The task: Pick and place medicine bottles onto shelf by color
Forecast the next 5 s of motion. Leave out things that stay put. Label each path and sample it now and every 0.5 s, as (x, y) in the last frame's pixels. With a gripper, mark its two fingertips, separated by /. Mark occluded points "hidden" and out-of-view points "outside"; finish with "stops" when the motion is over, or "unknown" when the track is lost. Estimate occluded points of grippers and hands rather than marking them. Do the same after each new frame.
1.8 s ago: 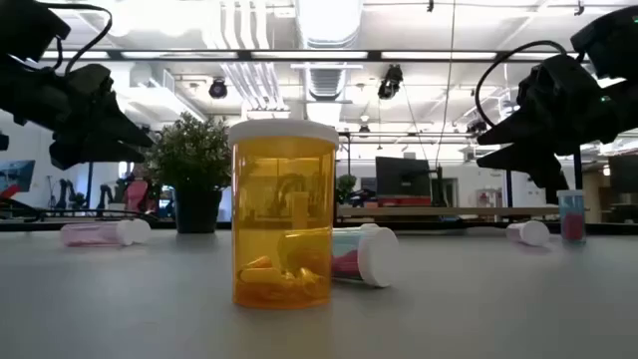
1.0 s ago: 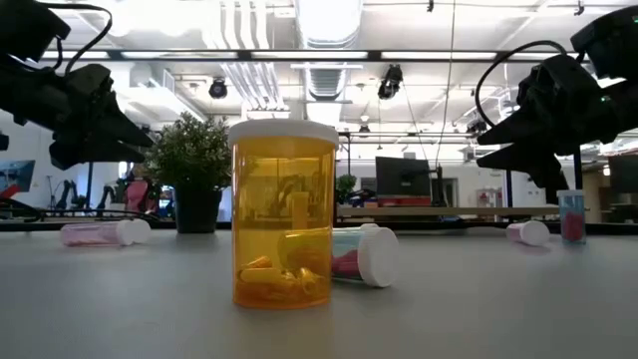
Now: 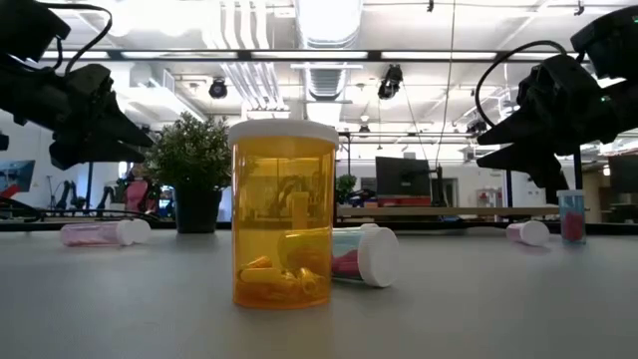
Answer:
robot's right gripper: (478, 147)/(478, 166) (475, 139)/(475, 159) (472, 128)/(471, 149) (462, 89)/(461, 119) (436, 42)/(436, 68) (427, 102)/(446, 115) (465, 140)/(495, 140) (489, 125)/(520, 120) (527, 144)/(566, 139) (554, 190)/(603, 186) (539, 207)/(606, 207)

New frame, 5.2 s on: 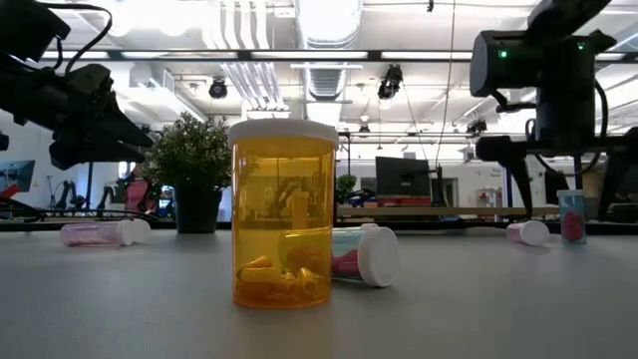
blue pill bottle with red pills: (572, 216) (570, 215) (562, 210) (543, 187) (512, 172) (475, 183) (431, 190) (395, 191) (382, 191) stops
robot's right gripper: (534, 219)/(600, 222) (549, 221)/(588, 223) (555, 220)/(577, 221) (533, 190)/(551, 189) (504, 175)/(519, 175) (468, 191)/(480, 190) (424, 194)/(435, 194) (388, 195)/(399, 195) (375, 194)/(386, 194) (374, 195)/(384, 195) (373, 196)/(381, 197)

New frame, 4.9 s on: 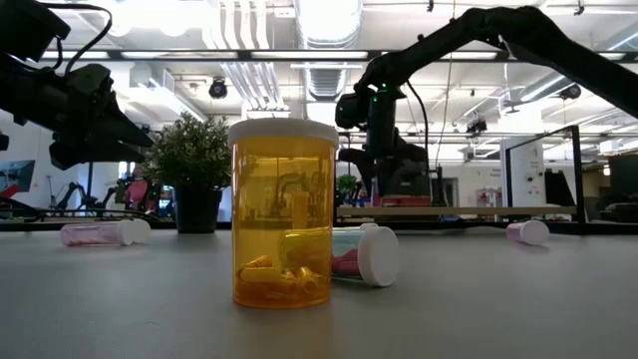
robot's right gripper: (373, 196)/(381, 196) (373, 197)/(383, 197) (375, 174)/(396, 176) (402, 113)/(428, 115) (431, 87)/(459, 85) (463, 66)/(494, 69) (471, 84)/(506, 87) (412, 103)/(451, 113) (362, 124)/(401, 138) (344, 139)/(377, 150) (320, 154)/(352, 166)

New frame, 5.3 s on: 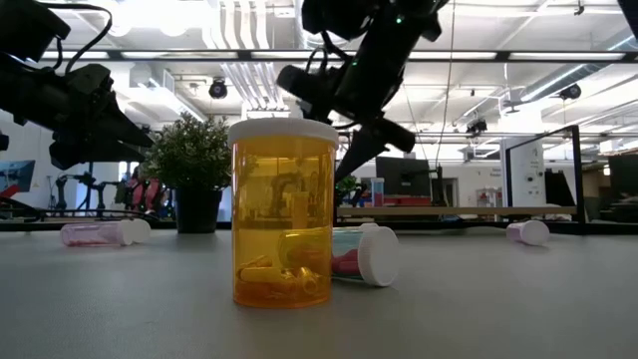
pink pill bottle with white cap: (299, 213) (299, 213) (299, 213) (299, 213) (301, 213) (302, 212) (302, 212) (302, 212) (356, 191) (409, 170) (463, 149)
robot's right gripper: (301, 166)/(333, 179) (285, 182)/(317, 194) (280, 207)/(311, 213) (288, 205)/(308, 209) (296, 191)/(314, 193) (299, 196)/(316, 198) (296, 198)/(313, 200) (297, 200)/(311, 202) (315, 165)/(328, 168) (393, 133)/(406, 135) (456, 138)/(470, 140)

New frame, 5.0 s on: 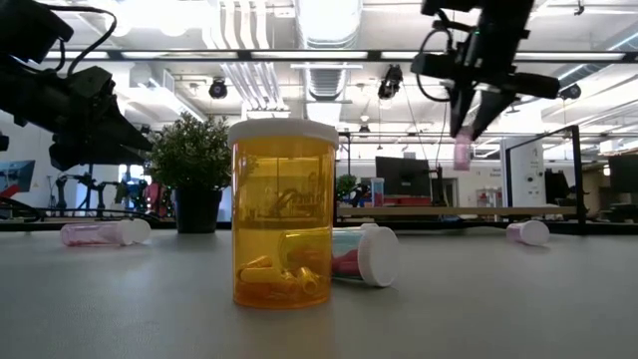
pink pill bottle with white cap: (463, 149) (462, 158) (460, 168) (445, 178) (425, 185) (418, 190) stops
robot's right gripper: (456, 138)/(470, 140) (464, 145)/(477, 146) (454, 160)/(467, 161) (438, 167)/(450, 167) (416, 177)/(427, 177) (411, 183)/(422, 183) (410, 185)/(421, 185) (407, 177)/(427, 177) (407, 152)/(438, 153) (418, 104)/(452, 107) (408, 86)/(447, 94)

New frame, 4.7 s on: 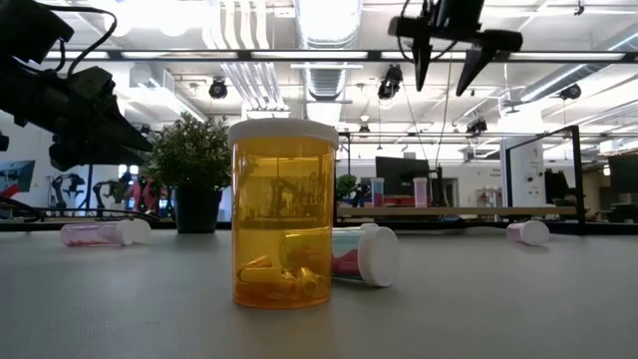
robot's right gripper: (419, 91)/(456, 96) (406, 89)/(447, 98) (441, 112)/(501, 116) (501, 132)/(559, 126) (575, 149)/outside outside outside outside outside outside outside

